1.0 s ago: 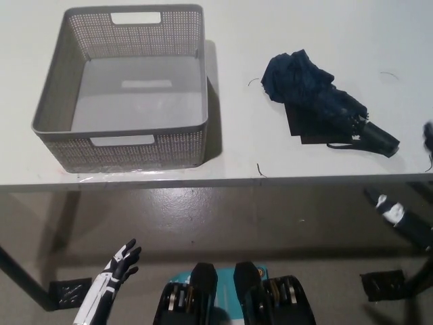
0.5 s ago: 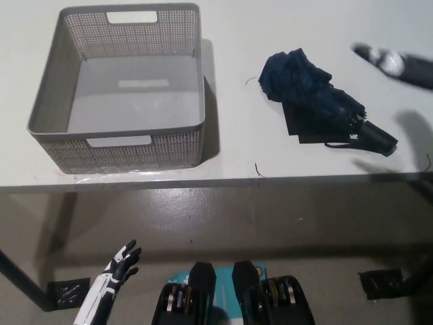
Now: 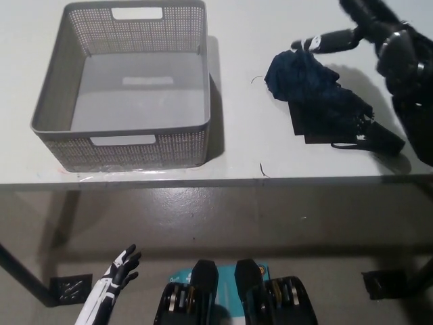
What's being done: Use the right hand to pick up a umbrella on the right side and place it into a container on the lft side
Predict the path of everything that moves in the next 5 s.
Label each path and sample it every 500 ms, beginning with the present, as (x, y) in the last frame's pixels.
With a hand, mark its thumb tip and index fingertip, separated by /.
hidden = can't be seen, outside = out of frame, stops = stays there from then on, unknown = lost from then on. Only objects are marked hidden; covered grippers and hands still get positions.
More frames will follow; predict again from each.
navy folded umbrella: (324, 101) (324, 101) (324, 101) (324, 100) (317, 91) (264, 45) (143, 10) (66, 40) (103, 72) (124, 86) (125, 87)
left robot hand: (138, 263)/(135, 245) (140, 260)/(136, 242) (140, 256)/(137, 238) (143, 247)/(140, 230) (143, 248)/(140, 231) (143, 253)/(139, 236) (144, 258)/(140, 241) (145, 258)/(141, 241) (146, 256)/(143, 239) (146, 257)/(143, 240) (144, 265)/(142, 247)
right robot hand: (292, 45)/(325, 0) (314, 89)/(336, 48) (321, 119)/(343, 82) (309, 135)/(330, 96) (322, 120)/(332, 77) (269, 80)/(283, 42) (135, 23)/(148, 9) (88, 78)/(82, 23) (103, 107)/(102, 40) (97, 57)/(110, 3) (192, 119)/(215, 48)

